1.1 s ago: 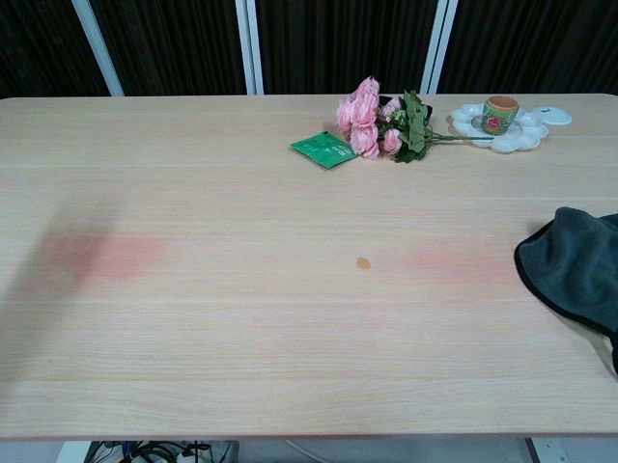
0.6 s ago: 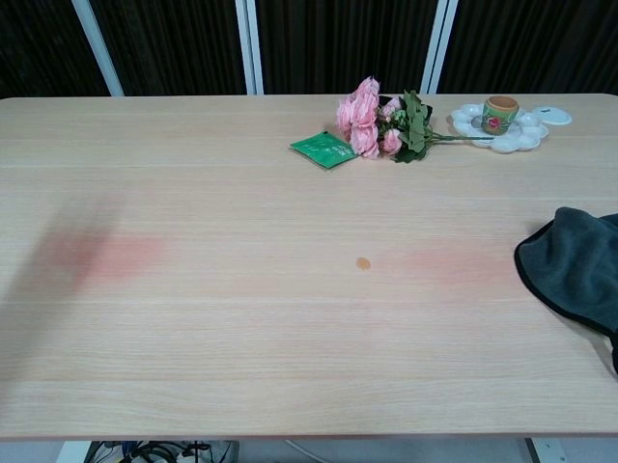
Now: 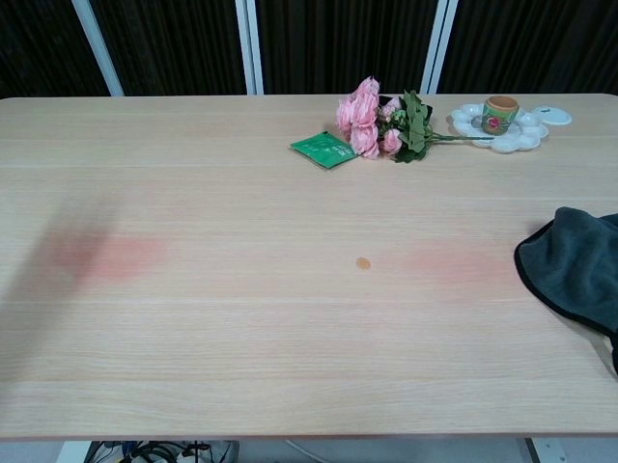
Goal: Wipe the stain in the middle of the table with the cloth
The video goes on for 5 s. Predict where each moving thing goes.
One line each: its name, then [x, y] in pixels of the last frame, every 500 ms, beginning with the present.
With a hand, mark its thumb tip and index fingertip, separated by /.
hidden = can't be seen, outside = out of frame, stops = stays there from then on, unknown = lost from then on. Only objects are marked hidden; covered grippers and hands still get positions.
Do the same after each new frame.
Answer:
dark grey and green cloth: [577, 271] [577, 271] [577, 271] [577, 271] [580, 267] [578, 268] [520, 260] [406, 254] [366, 270] [409, 264] [407, 263]
five-fingered robot hand: outside outside [615, 322]/[566, 212] [582, 303]/[537, 205] [592, 289]/[551, 203] [580, 264]/[554, 213] [502, 228]/[491, 208] [378, 221]/[368, 203] [343, 241]/[333, 225] [397, 235]/[386, 221] [391, 237]/[383, 222]

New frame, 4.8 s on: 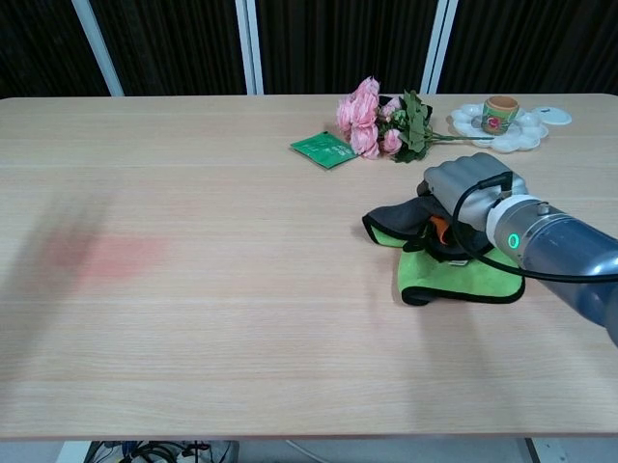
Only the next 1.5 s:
dark grey and green cloth: [448, 250] [346, 284] [358, 283] [464, 234]
five-fingered robot hand: [432, 218]/[423, 205] [331, 265]/[323, 249] [349, 251]/[338, 236] [457, 192]/[448, 176]

